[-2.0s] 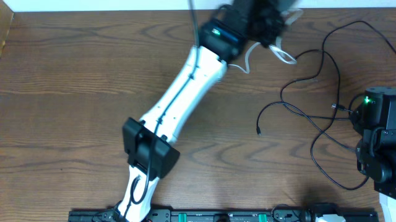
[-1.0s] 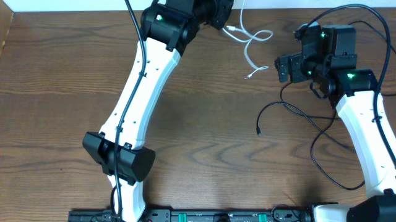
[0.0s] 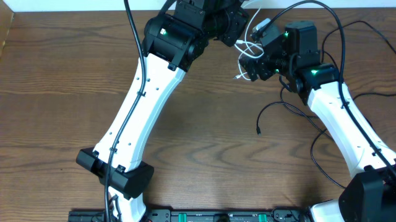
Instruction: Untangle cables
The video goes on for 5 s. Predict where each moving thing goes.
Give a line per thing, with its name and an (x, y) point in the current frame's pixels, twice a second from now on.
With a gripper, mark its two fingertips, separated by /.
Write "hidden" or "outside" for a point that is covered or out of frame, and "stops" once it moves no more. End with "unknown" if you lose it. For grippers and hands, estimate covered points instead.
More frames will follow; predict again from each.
white cable: (249, 47) (283, 52) (317, 56) (352, 71) (387, 101) (387, 98) (385, 97) hidden hidden hidden hidden
robot's left gripper: (243, 8)/(244, 9) outside/(254, 18) outside/(209, 9) (167, 1)/(193, 13) (167, 4)/(193, 15) (167, 6)/(193, 18) (167, 6)/(193, 18) (166, 6)/(192, 18) (115, 4)/(143, 5) (81, 5)/(114, 3) (81, 7)/(115, 6)
robot's right gripper: (242, 60)/(264, 44) (255, 51)/(255, 51) (300, 45)/(300, 45) outside outside outside (362, 50)/(394, 60) (252, 54)/(282, 42) (266, 29)/(306, 19) (301, 44)/(349, 40) (283, 96)/(289, 96)

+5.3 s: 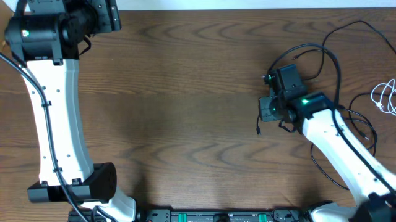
white cable: (385, 97) (385, 97) (385, 97) (386, 98) (389, 99) (391, 101) (395, 106) stops
long black cable: (339, 104) (339, 104) (342, 103) (348, 100) (358, 95) (369, 90) (373, 93) stops
short black cable: (321, 125) (321, 125) (324, 127) (331, 130) (342, 134) (353, 139) (361, 144) stops
robot's right gripper: (267, 106)/(267, 106) (257, 111)/(257, 111) (275, 107)/(275, 107) (308, 106)/(308, 106) (356, 119)/(356, 119) outside outside outside (385, 86)/outside (292, 57)/(324, 56) (274, 41)/(310, 36)

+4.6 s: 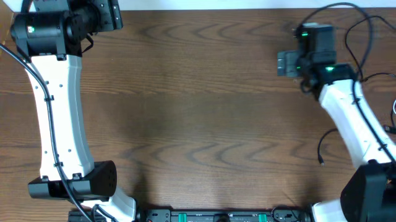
robot's left gripper: (85, 7)/(118, 6) (85, 4)/(118, 3) (90, 1)/(122, 0) (83, 1)/(118, 0) stops
robot's right gripper: (280, 58)/(313, 54) (277, 30)/(314, 25) (327, 15)/(327, 15) (362, 87)/(362, 87) outside outside outside (302, 97)/(342, 97) (283, 124)/(317, 120) (281, 135)/(313, 134) (284, 131)/(317, 131)

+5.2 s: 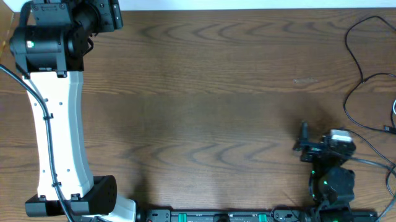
robot's left gripper: (81, 1)/(116, 0) (81, 1)/(116, 0) (90, 27)/(123, 26) (107, 72)/(135, 70) (127, 86)/(151, 83) (150, 67)/(175, 73) (122, 108)/(149, 110) (129, 128)/(153, 128) stops
robot's right gripper: (306, 123)/(341, 128) (313, 120)/(348, 128) (313, 120)/(348, 128) (317, 115)/(354, 123) (308, 121)/(343, 126) stops

